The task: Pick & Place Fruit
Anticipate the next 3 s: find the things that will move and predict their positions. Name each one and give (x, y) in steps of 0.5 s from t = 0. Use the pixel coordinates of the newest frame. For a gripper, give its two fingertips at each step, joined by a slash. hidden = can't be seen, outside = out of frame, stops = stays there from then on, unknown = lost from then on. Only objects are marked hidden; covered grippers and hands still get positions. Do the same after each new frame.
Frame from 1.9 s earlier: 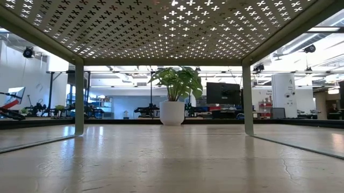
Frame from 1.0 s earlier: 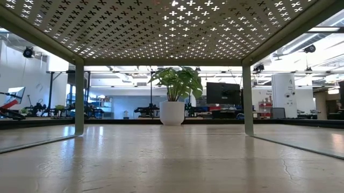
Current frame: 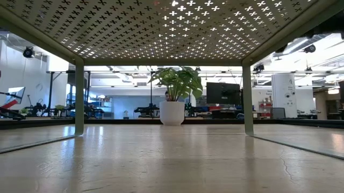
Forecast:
left gripper: outside outside outside (62, 60)/(58, 63) (69, 64)/(65, 67) (70, 65)/(66, 70) (70, 65)/(66, 70)
right gripper: outside (263, 50)/(266, 49) (263, 66)/(265, 64) (263, 78)/(264, 76) stops

